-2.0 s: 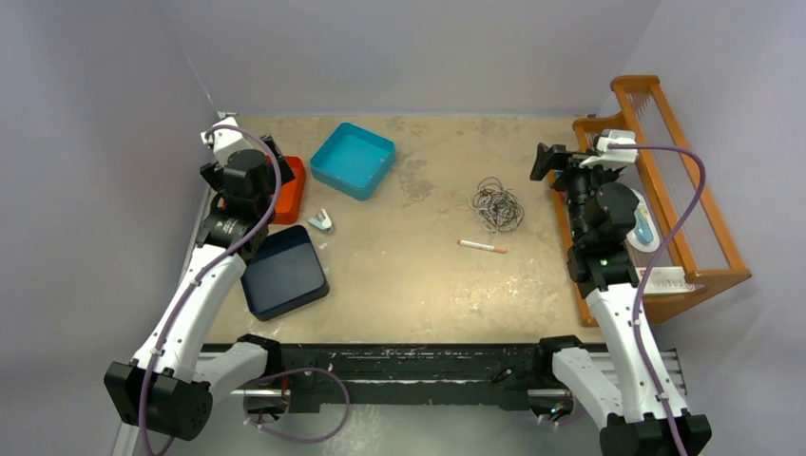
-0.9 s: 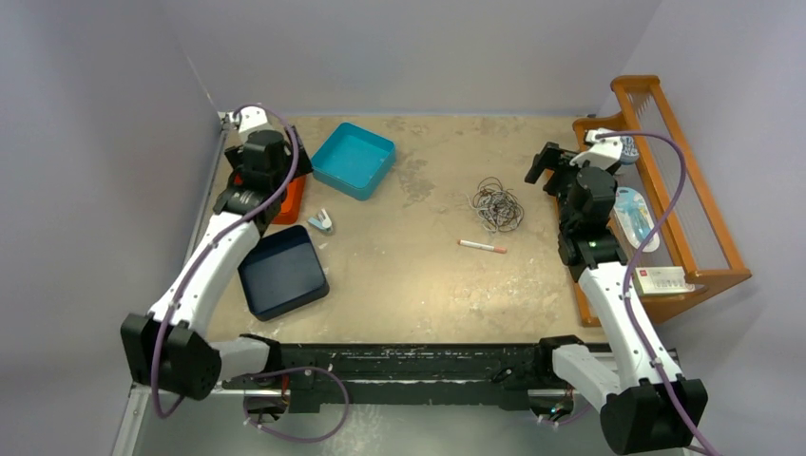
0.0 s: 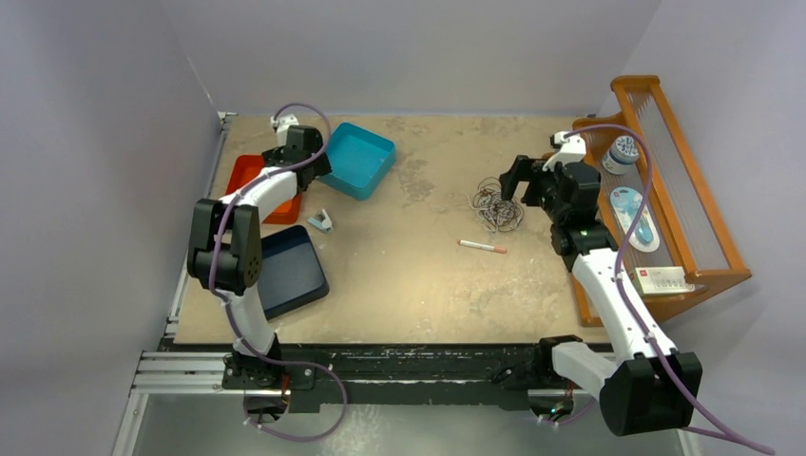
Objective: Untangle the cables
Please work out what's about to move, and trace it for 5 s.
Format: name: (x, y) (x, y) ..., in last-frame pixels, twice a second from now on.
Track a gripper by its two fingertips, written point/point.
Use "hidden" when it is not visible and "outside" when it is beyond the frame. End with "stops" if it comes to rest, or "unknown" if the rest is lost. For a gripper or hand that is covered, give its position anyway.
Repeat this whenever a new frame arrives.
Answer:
teal tray: (353, 160) (353, 160) (354, 160) (370, 160) (389, 168) (402, 183) (407, 191) stops
orange tray: (264, 189) (264, 189) (271, 188) (288, 189) (308, 194) (320, 203) (325, 208) stops
small white stapler: (321, 222) (321, 222) (321, 222) (326, 224) (337, 232) (347, 240) (353, 245) stops
robot's left gripper: (285, 179)/(318, 167) (290, 172)/(322, 161) (306, 167)/(337, 158) (325, 171)/(356, 165) (346, 185)/(378, 181) (352, 202)/(385, 199) (359, 211)/(392, 210) (348, 192)/(384, 189) stops
robot's right gripper: (502, 176)/(537, 177) (500, 179)/(535, 179) (495, 181)/(529, 180) (493, 178)/(527, 177) (491, 179)/(525, 177) (490, 179)/(522, 178) (490, 182)/(523, 183) (498, 193)/(524, 198) (504, 193)/(521, 195) (501, 201)/(515, 201) (491, 202)/(504, 202)

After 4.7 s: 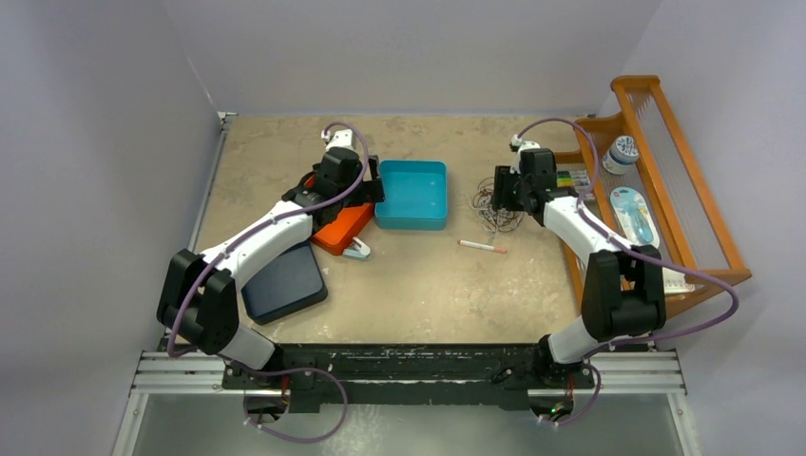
thin black cable: (496, 204) (496, 204) (496, 204) (495, 201) (493, 196) (492, 194) (492, 194) (492, 195) (493, 190) (495, 176) (497, 162)
robot's left gripper: (345, 193)/(381, 189) (346, 194)/(382, 190) (344, 193)/(381, 189) (343, 172)/(379, 168) (402, 169)/(433, 178) (448, 176)/(472, 204) (466, 160)/(490, 192) (492, 177)/(503, 199) (505, 181)/(507, 185) (506, 184)/(507, 186) (503, 199)/(504, 201)
robot's right gripper: (492, 200)/(510, 200) (497, 206)/(509, 206) (506, 202)/(506, 202) (503, 171)/(503, 171) (504, 160)/(504, 160) (499, 161)/(499, 161) (494, 163)/(494, 163) (490, 165)/(490, 165) (483, 158)/(483, 158) (498, 132)/(498, 132) (517, 111)/(517, 111)

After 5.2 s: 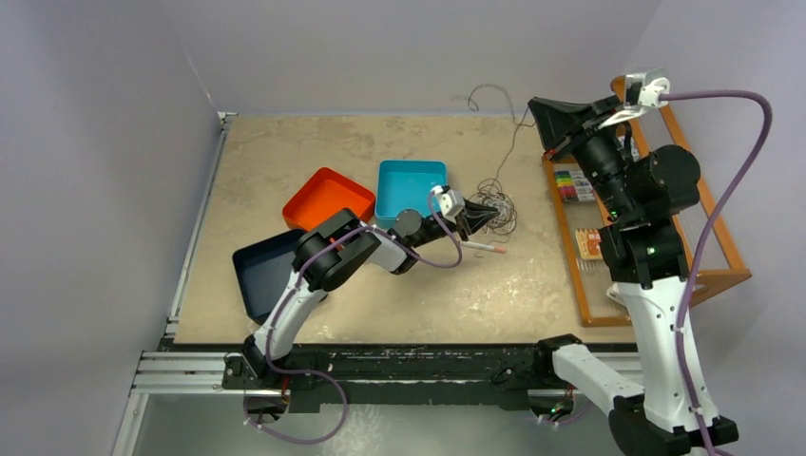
thin black cable: (499, 147) (533, 127) (567, 106) (573, 102) (519, 108) (504, 133) (466, 127) (445, 143) (445, 122) (419, 115) (420, 167)
robot's left gripper: (498, 210)/(499, 213) (494, 215)/(495, 217) (483, 217)/(489, 228) (460, 212)/(473, 228) (419, 180)/(444, 187) (344, 192)/(381, 189) (306, 189)/(347, 186) (292, 187)/(335, 181) stops
robot's right gripper: (534, 97)/(534, 97) (568, 89)/(568, 89) (620, 90)/(620, 90) (623, 89)/(623, 89) (574, 81)/(574, 81) (517, 83)/(517, 83) (490, 78)/(490, 78) (458, 93)/(458, 93) (457, 79)/(457, 79) (445, 56)/(445, 56) (434, 121)/(434, 121)

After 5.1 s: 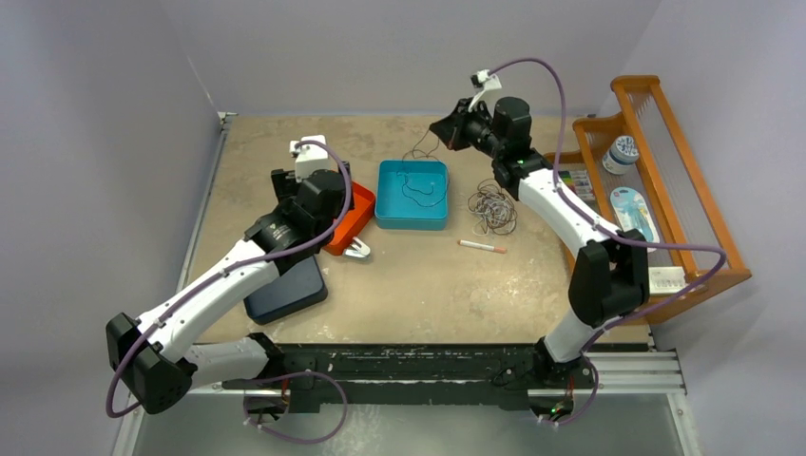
thin black cable: (421, 175) (416, 186) (411, 195) stops
robot's left gripper: (295, 189)/(337, 184) (299, 190)/(341, 187) (303, 191)/(344, 189) (304, 192)/(345, 190) (306, 193)/(347, 191) (315, 196)/(355, 196) (320, 196)/(358, 197) (320, 196)/(358, 197) (320, 196)/(358, 197) (325, 193)/(363, 194) (335, 194)/(372, 196)
robot's right gripper: (431, 125)/(431, 125) (415, 153)/(415, 153) (415, 173)/(416, 173) (417, 176)/(425, 174) (423, 156)/(437, 152) (427, 174)/(436, 171) (430, 199)/(435, 198) (429, 192)/(429, 192) (427, 187)/(436, 184) (463, 173)/(479, 171) (477, 196)/(491, 195)

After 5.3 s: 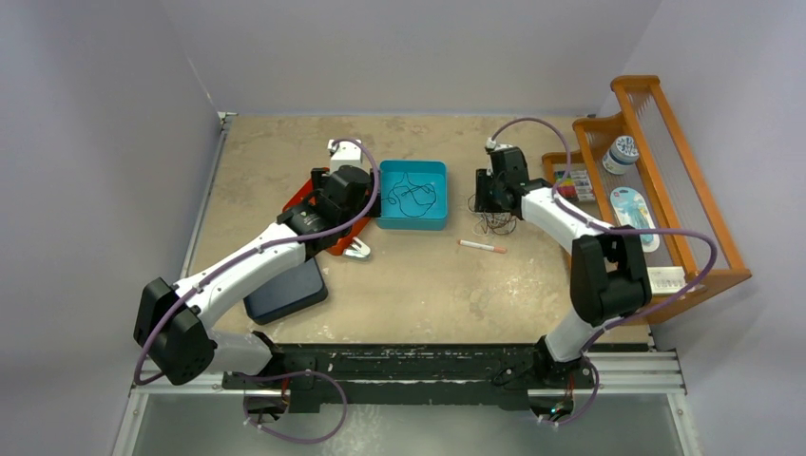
thin brown cable: (494, 205) (493, 202) (492, 197) (492, 194) (495, 190) (494, 189) (494, 189) (489, 182) (488, 169) (483, 156) (479, 144)
robot's left gripper: (335, 194)/(372, 196) (335, 194)/(372, 195) (337, 192)/(373, 192) (370, 177)/(405, 180) (436, 177)/(465, 191) (478, 171)/(499, 193) (500, 180)/(501, 181) (496, 166)/(497, 167) (504, 149)/(505, 149) (508, 157)/(509, 157) (503, 134)/(504, 135)
robot's right gripper: (477, 205)/(489, 205) (482, 202)/(482, 202) (495, 175)/(495, 175) (508, 165)/(508, 165) (512, 155)/(512, 155) (504, 154)/(504, 154) (503, 156)/(503, 156) (510, 186)/(530, 190) (489, 187)/(512, 187) (489, 175)/(506, 175) (494, 180)/(504, 181)

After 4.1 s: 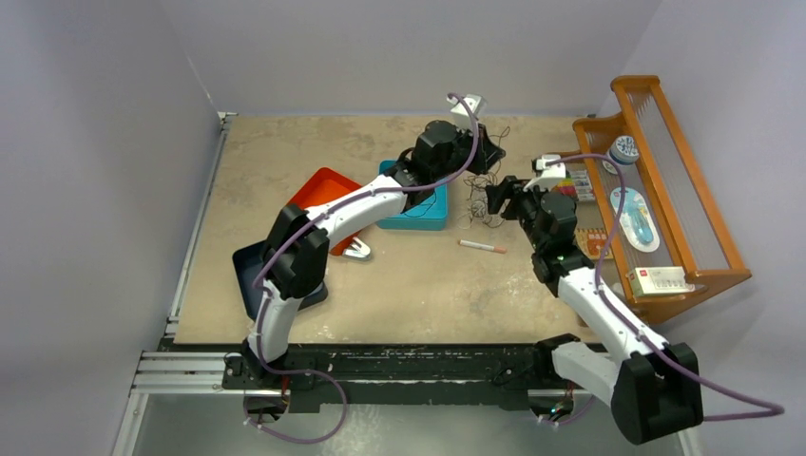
thin brown cable: (487, 168) (483, 155) (478, 142) (455, 122) (415, 90) (389, 96) (367, 113) (352, 142) (338, 171) (313, 172) (305, 176)
robot's left gripper: (503, 152)/(504, 152) (509, 157)/(510, 157) (498, 129)/(500, 130) (437, 112)/(438, 113) (420, 99)/(422, 100) (389, 61)/(391, 62) (382, 84)/(384, 84) (367, 117)/(369, 117) (336, 129)/(338, 129) (311, 140)/(312, 140) (302, 149)/(303, 149)
robot's right gripper: (488, 185)/(511, 185) (489, 174)/(504, 174) (494, 182)/(504, 183) (495, 185)/(507, 187) (496, 191)/(511, 196) (494, 193)/(512, 199) (494, 183)/(516, 187) (494, 182)/(518, 183) (498, 177)/(525, 174) stops

